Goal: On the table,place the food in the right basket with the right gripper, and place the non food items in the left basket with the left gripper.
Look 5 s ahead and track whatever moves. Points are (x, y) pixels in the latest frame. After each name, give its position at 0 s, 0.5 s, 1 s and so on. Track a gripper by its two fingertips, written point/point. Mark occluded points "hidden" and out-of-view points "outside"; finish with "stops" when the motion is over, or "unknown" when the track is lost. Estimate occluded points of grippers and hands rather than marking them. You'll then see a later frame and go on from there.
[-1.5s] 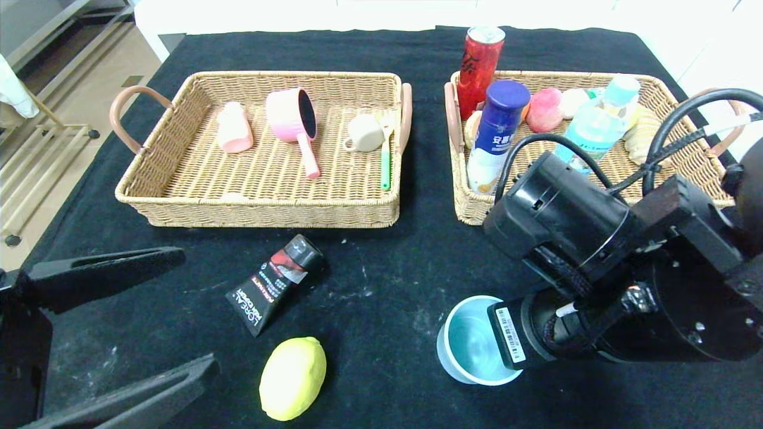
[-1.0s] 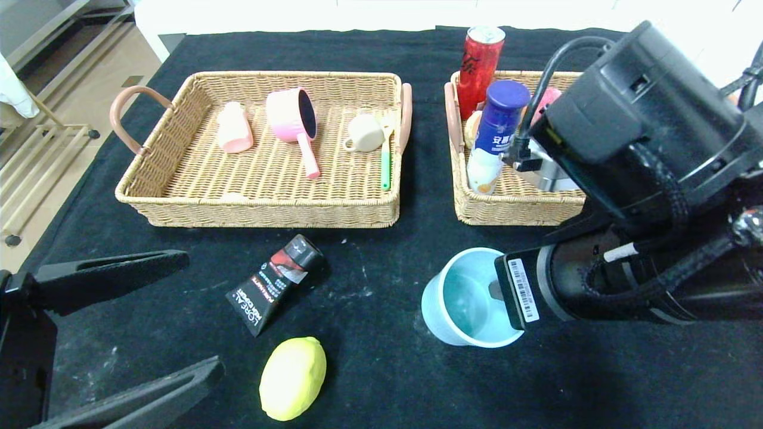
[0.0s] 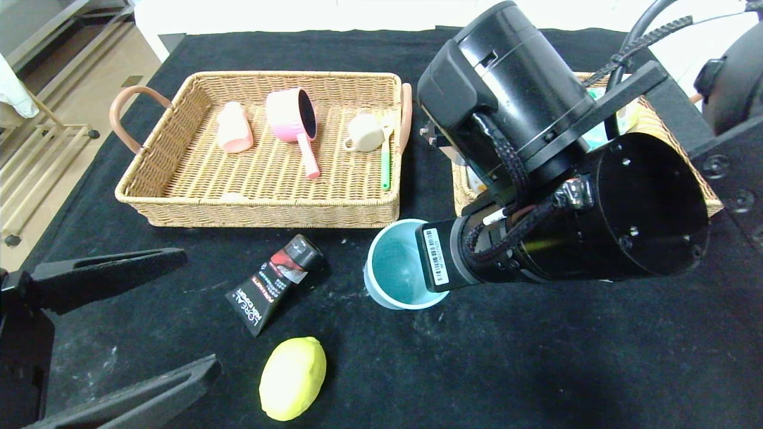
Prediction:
light blue mug: (410, 266) (403, 266) (395, 267) (390, 266) (390, 264) (390, 262) (392, 259) (395, 256) stops
robot's left gripper: (182, 259)/(208, 367) (176, 252)/(204, 354) (170, 248)/(197, 350) (170, 249)/(198, 352) (171, 250)/(198, 353) (170, 250)/(197, 353) (170, 249)/(197, 353) (162, 245)/(187, 351) (166, 241)/(200, 331) (178, 239)/(221, 313) (177, 247)/(229, 310)
robot's right gripper: (431, 258)/(458, 253) (412, 250)/(438, 246) (412, 258)/(437, 254) (411, 262)/(435, 257) (410, 264)/(435, 260) (405, 267)/(438, 261) (398, 264)/(457, 254) (392, 254)/(464, 243) (407, 241)/(497, 228) (462, 301)/(541, 258) (583, 376)/(608, 290)

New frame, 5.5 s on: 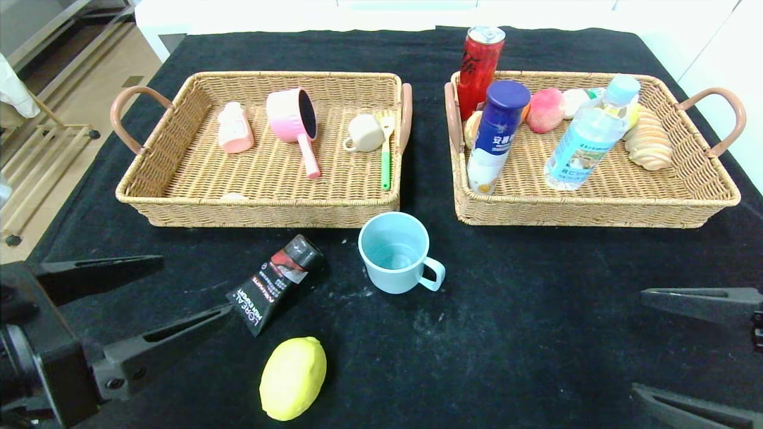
black L'Oreal tube: (274, 284) (274, 284) (274, 284) (274, 284) (274, 284) (274, 284) (274, 284) (274, 284) (273, 284) (273, 284) (268, 265)
robot's left gripper: (159, 262)/(222, 310) (171, 266)/(237, 309) (211, 243)/(273, 281) (228, 246)/(286, 283) (243, 245)/(299, 279) (252, 244)/(306, 276) (256, 247)/(309, 279) (261, 251)/(314, 283) (274, 262)/(300, 278) (276, 266)/(297, 279) (280, 271)/(300, 284)
robot's right gripper: (638, 389)/(647, 299) (664, 396)/(669, 300) (687, 398)/(688, 296) (685, 395)/(687, 294) (679, 382)/(685, 289) (678, 381)/(684, 289) (678, 379)/(685, 288) (677, 376)/(685, 287) (672, 375)/(682, 288) stops

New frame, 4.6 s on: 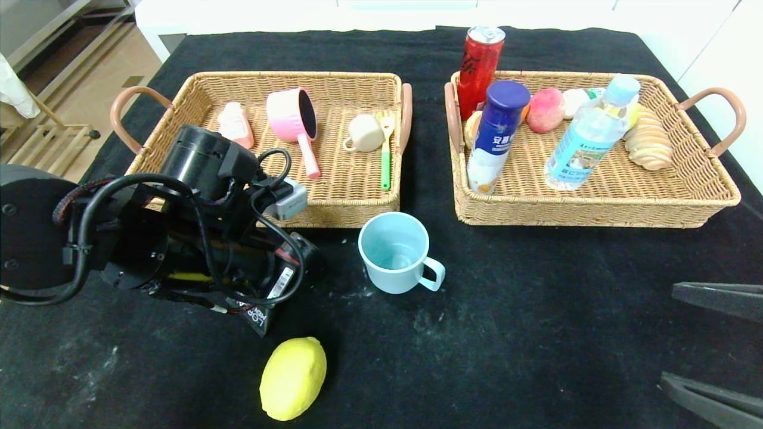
black L'Oreal tube: (273, 284) (267, 260) (260, 237) (260, 199) (273, 131) (290, 118) (318, 140) (327, 151) stops
robot's left gripper: (276, 267)/(296, 279) (279, 270)/(298, 282) (263, 256)/(283, 268) (247, 169)/(272, 174) (268, 119)/(292, 120) (282, 106)/(303, 106) (285, 112)/(322, 111) (279, 121)/(332, 121) (293, 166)/(358, 172) (311, 199)/(383, 209) (325, 224)/(395, 237)

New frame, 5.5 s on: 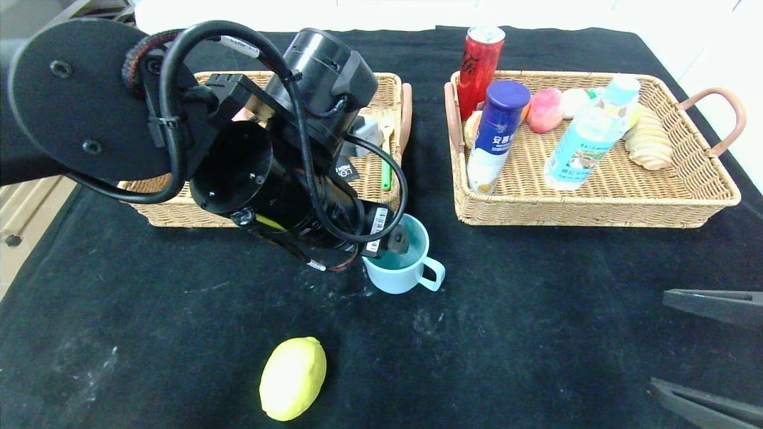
light blue mug: (398, 253) (398, 253) (398, 253) (396, 254) (394, 256) (388, 254) (365, 207) (346, 141) (346, 127) (348, 124) (342, 138)
robot's left gripper: (331, 231)/(399, 245) (336, 236)/(403, 251) (355, 242)/(384, 248) (366, 247)/(372, 248) (363, 251)/(369, 252) (358, 251)/(364, 252) (329, 212)/(336, 213) (314, 140)/(321, 138) (316, 129)/(321, 127) (318, 125)/(324, 124) (314, 129)/(323, 127)
robot's right gripper: (657, 382)/(669, 297) (654, 382)/(667, 298) (650, 381)/(664, 298) (646, 385)/(661, 302) (645, 384)/(660, 301) (645, 384)/(660, 301) (643, 385)/(658, 302) (642, 386)/(657, 303) (645, 389)/(660, 304) (644, 389)/(659, 305) (639, 387)/(654, 305)

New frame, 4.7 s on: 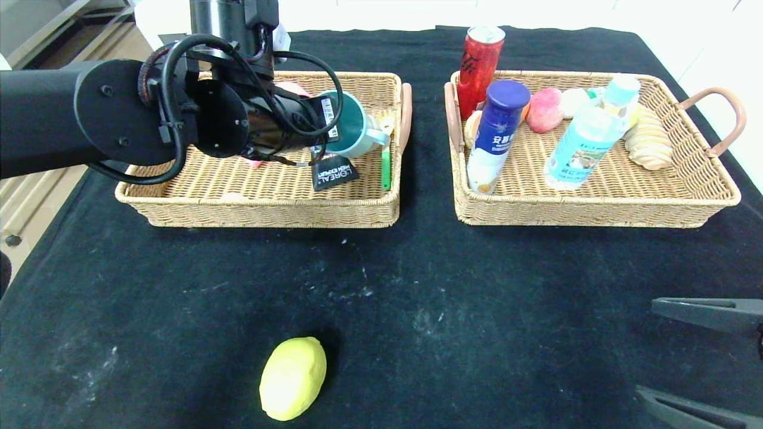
light blue mug: (348, 124) (339, 145) (350, 155) (356, 160) (356, 164) stops
robot's left gripper: (316, 127)/(322, 126) (307, 131)/(330, 126) (295, 138)/(342, 129) (273, 160)/(334, 152) (249, 211)/(320, 209) (249, 297)/(324, 312) (251, 344)/(325, 365) (255, 358)/(328, 382) (262, 360)/(333, 384) (276, 368)/(323, 384) (280, 369)/(321, 383)
robot's right gripper: (642, 389)/(657, 305) (638, 388)/(654, 306) (638, 388)/(654, 306) (637, 395)/(652, 311) (636, 397)/(651, 312) (633, 399)/(648, 314) (631, 402)/(646, 316) (631, 402)/(646, 316) (631, 403)/(646, 317) (631, 406)/(646, 319) (630, 409)/(645, 321)

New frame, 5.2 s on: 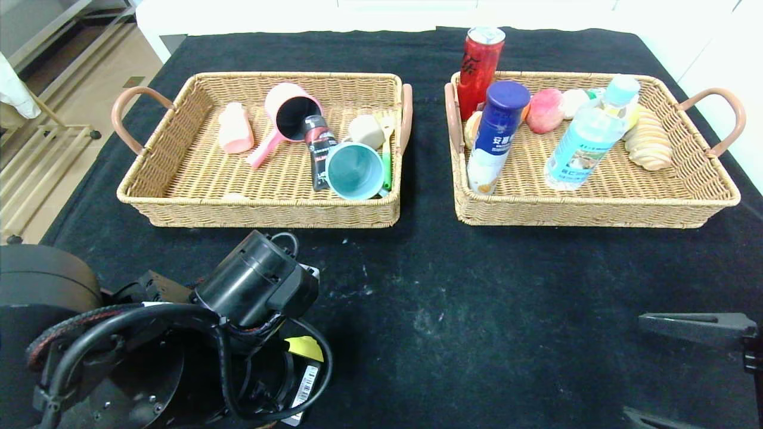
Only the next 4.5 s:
yellow lemon: (292, 377) (288, 367) (336, 330) (395, 307) (454, 304) (487, 308) (493, 313) (499, 318) (504, 319) (510, 319)
robot's left gripper: (279, 370)/(321, 384) (272, 362)/(315, 375) (314, 319)/(356, 331) (385, 295)/(429, 307) (441, 294)/(488, 308) (468, 295)/(513, 312) (480, 299)/(524, 315) (480, 305)/(524, 322) (473, 304)/(531, 326) (467, 300)/(538, 330)
robot's right gripper: (630, 410)/(645, 321) (629, 415)/(643, 324) (636, 402)/(651, 312) (658, 388)/(675, 297) (690, 377)/(707, 282) (729, 358)/(748, 263) (732, 358)/(752, 263) (723, 355)/(744, 264) (719, 355)/(741, 264) (733, 355)/(754, 262)

